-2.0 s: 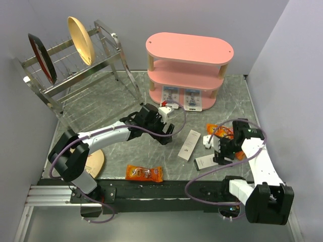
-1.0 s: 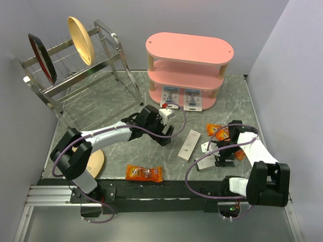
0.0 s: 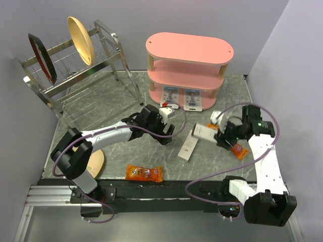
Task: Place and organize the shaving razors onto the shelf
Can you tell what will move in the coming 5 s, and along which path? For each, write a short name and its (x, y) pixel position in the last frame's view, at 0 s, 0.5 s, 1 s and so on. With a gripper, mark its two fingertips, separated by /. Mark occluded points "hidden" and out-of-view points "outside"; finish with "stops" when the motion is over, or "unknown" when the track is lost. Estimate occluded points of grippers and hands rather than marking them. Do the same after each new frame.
white razor box: (209, 135) (212, 102) (215, 83) (217, 81) (217, 51) (211, 35) (208, 39) (206, 45) (205, 48) stops
robot's left gripper: (160, 130)/(171, 140) (160, 130)/(171, 140) (160, 128)/(171, 138) (162, 130)/(174, 138) (161, 132)/(173, 140) (161, 132)/(173, 141) (161, 132)/(173, 141) (161, 132)/(172, 141) (160, 132)/(173, 140) (173, 145)/(186, 155) (179, 151)/(191, 160)
robot's right gripper: (217, 144)/(221, 134) (215, 96)/(225, 93) (216, 91)/(226, 90) (218, 94)/(229, 90) (218, 50)/(229, 52) (207, 44)/(218, 47) (203, 48)/(215, 51) (200, 46)/(215, 51) (207, 43)/(225, 49) (236, 62)/(256, 69) (238, 73)/(257, 81)

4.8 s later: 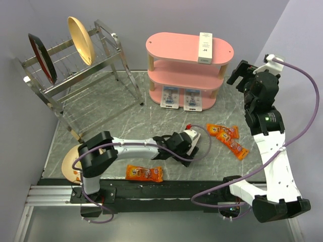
white razor box: (189, 145) (190, 145) (182, 128) (171, 84) (170, 44) stops
robot's left gripper: (177, 150)/(190, 160) (179, 152)/(188, 158) (173, 144)/(181, 152) (153, 102)/(164, 109) (160, 41)/(173, 46) (163, 44)/(176, 51) (163, 43)/(177, 49) (157, 35)/(175, 41) (146, 51)/(146, 51) (159, 59)/(159, 59) (163, 54)/(163, 54)
robot's right gripper: (235, 71)/(255, 78) (241, 73)/(260, 82) (240, 73)/(260, 82) (237, 74)/(258, 79) (232, 81)/(252, 85) (229, 85)/(248, 89) (228, 85)/(247, 90) (227, 84)/(245, 89) (224, 86)/(224, 86) (220, 84)/(220, 84) (221, 84)/(221, 84)

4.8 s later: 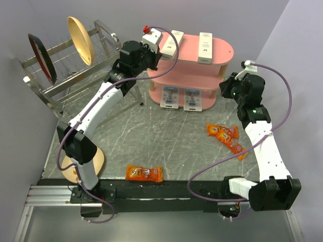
orange razor pack: (232, 145) (232, 145) (232, 145) (232, 145) (232, 145) (232, 145) (232, 145) (233, 145) (220, 122) (212, 89) (211, 84)
robot's left gripper: (162, 54)/(162, 54) (159, 50)/(159, 50) (155, 43)/(155, 43) (160, 48)/(160, 48) (164, 50)/(164, 50) (129, 76)/(147, 85) (139, 113)/(152, 124) (143, 113)/(156, 123) (146, 113)/(159, 121) (149, 113)/(162, 120) (158, 111)/(171, 119)
robot's right gripper: (221, 84)/(221, 84) (223, 84)/(223, 84) (223, 84)/(223, 84) (223, 84)/(223, 84) (222, 85)/(222, 85) (233, 109)/(247, 106) (229, 141)/(239, 133) (233, 153)/(239, 147) (226, 132)/(231, 126) (209, 95)/(217, 95) (206, 90)/(213, 91)

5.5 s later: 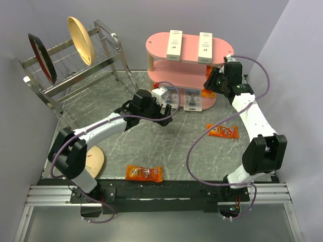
orange razor pack: (210, 81) (201, 87) (191, 113) (189, 121) (189, 122) (190, 122) (190, 123) (189, 123) (189, 123) (189, 123) (184, 118)
robot's left gripper: (159, 112)/(172, 120) (160, 112)/(172, 120) (161, 112)/(173, 121) (166, 114)/(176, 123) (175, 118)/(183, 125) (179, 125)/(181, 128) (180, 129)/(180, 129) (178, 114)/(185, 120) (175, 125)/(180, 128) (180, 129)/(181, 129) (184, 120)/(184, 120)
robot's right gripper: (205, 85)/(212, 87) (198, 83)/(207, 85) (198, 80)/(209, 83) (209, 91)/(221, 93) (212, 102)/(223, 105) (212, 103)/(223, 106) (213, 104)/(225, 106) (217, 103)/(229, 106) (218, 104)/(230, 107) (218, 103)/(229, 106) (227, 102)/(238, 107)

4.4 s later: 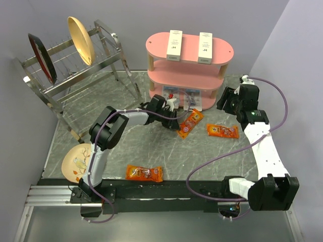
white razor box: (174, 45) (174, 45) (174, 45) (174, 45) (174, 45) (175, 44) (180, 42) (181, 44) stops
orange razor pack: (190, 124) (185, 119) (186, 106) (192, 87) (194, 85) (194, 83) (190, 82) (188, 82) (186, 82) (185, 82) (190, 81)
robot's left gripper: (179, 129)/(180, 130) (183, 122)/(183, 122) (185, 113)/(185, 113) (194, 89)/(194, 89) (199, 92)/(199, 92) (197, 84)/(197, 84) (192, 84)/(192, 84) (191, 86)/(191, 86) (188, 86)/(188, 86) (183, 86)/(183, 86) (189, 87)/(189, 87)
robot's right gripper: (218, 103)/(229, 107) (226, 102)/(237, 106) (230, 102)/(241, 107) (235, 104)/(247, 108) (238, 105)/(250, 110) (240, 105)/(252, 110) (240, 105)/(252, 109) (239, 107)/(251, 111) (238, 106)/(250, 111) (238, 106)/(249, 111) (236, 111)/(247, 116)

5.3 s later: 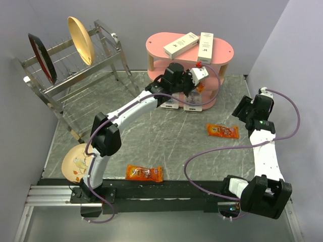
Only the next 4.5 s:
orange razor pack: (197, 82) (201, 82) (205, 81) (204, 80) (204, 79) stops
robot's left gripper: (198, 85)/(198, 85) (202, 86)/(202, 86) (204, 85)/(205, 87) (194, 81)/(199, 88) (191, 77)/(199, 88) (174, 56)/(187, 72) (162, 35)/(178, 48) (165, 44)/(179, 55) (169, 47)/(182, 55) (172, 52)/(183, 58)

